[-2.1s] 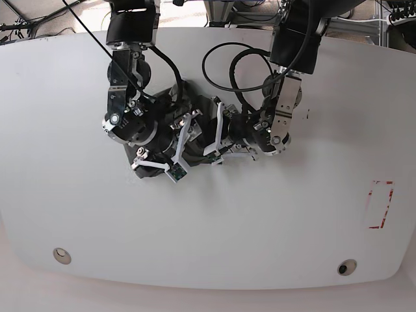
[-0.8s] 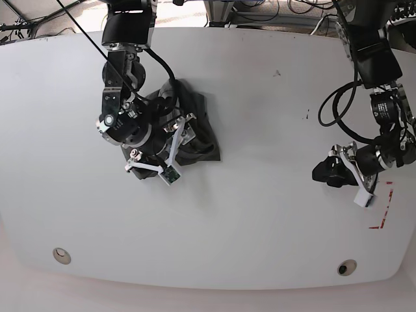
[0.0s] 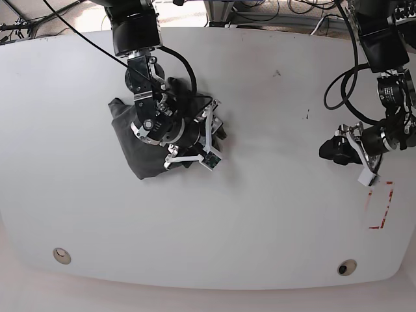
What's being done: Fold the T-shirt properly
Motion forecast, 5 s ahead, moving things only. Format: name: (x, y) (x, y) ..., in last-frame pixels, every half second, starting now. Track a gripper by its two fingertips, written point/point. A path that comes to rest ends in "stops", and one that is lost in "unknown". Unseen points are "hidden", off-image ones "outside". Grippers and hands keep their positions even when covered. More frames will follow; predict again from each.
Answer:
dark grey T-shirt: (166, 130) (166, 131) (172, 134) (187, 140) (194, 142) (195, 142) (195, 142) (195, 142) (199, 141) (208, 135) (218, 126)
robot's left gripper: (334, 166)/(322, 161) (334, 165)/(322, 160) (332, 159)/(320, 154) (331, 145)/(319, 140) (322, 139)/(310, 132) (273, 120)/(263, 106) (224, 120)/(215, 102) (202, 119)/(195, 104) (224, 131)/(218, 118) (258, 161)/(251, 148) (269, 174)/(261, 162)
robot's right gripper: (222, 140)/(207, 156) (213, 152)/(213, 152) (213, 168)/(213, 169) (221, 187)/(220, 188) (237, 186)/(227, 196) (220, 197)/(199, 214) (164, 177)/(161, 178) (167, 169)/(164, 171) (169, 158)/(166, 159) (175, 143)/(172, 145) (184, 132)/(182, 133)

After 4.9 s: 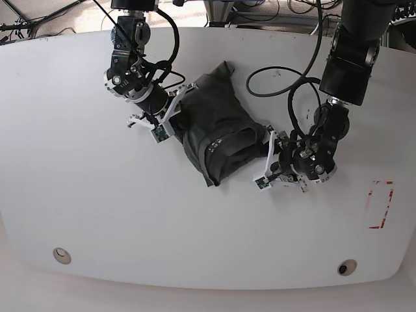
dark grey T-shirt: (218, 126) (218, 127) (218, 127) (220, 129) (224, 129) (228, 128) (229, 127) (229, 127) (230, 128) (250, 135) (283, 147)
robot's left gripper: (268, 169)/(261, 157) (284, 190)/(274, 177) (256, 137)/(245, 124) (259, 141)/(249, 130) (266, 167)/(257, 158) (271, 177)/(261, 167) (248, 181)/(231, 161) (223, 157)/(195, 146) (225, 134)/(198, 122) (241, 137)/(215, 128) (274, 146)/(250, 133)
robot's right gripper: (184, 129)/(182, 130) (175, 146)/(172, 147) (176, 135)/(173, 137) (187, 125)/(184, 126) (190, 115)/(187, 116) (204, 108)/(201, 109) (162, 134)/(154, 137) (128, 138)/(109, 143) (128, 136)/(109, 140) (130, 133)/(112, 137) (131, 133)/(113, 137)

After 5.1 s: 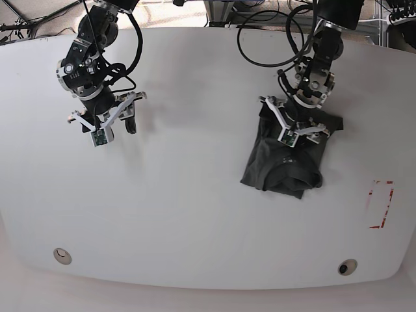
dark grey T-shirt: (290, 149) (364, 141) (401, 125) (403, 113) (400, 129) stops
robot's left gripper: (288, 146)/(264, 134) (371, 135)/(349, 125) (414, 112)/(394, 103) (415, 102)/(395, 90) outside/(400, 150) (381, 157)/(360, 139) (340, 154)/(314, 141) (333, 134)/(304, 130) (324, 70)/(295, 63) outside outside
robot's right gripper: (131, 133)/(113, 137) (131, 133)/(113, 138) (132, 133)/(113, 138) (136, 135)/(117, 139) (132, 140)/(113, 145) (129, 141)/(110, 145) (129, 140)/(118, 142) (132, 121)/(122, 122) (124, 73)/(115, 74) (128, 13)/(120, 14) outside

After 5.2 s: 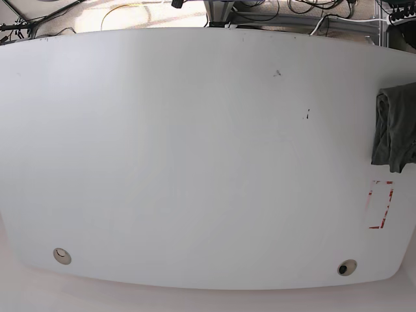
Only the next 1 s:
robot's left gripper: outside outside (308, 7)/(288, 3)

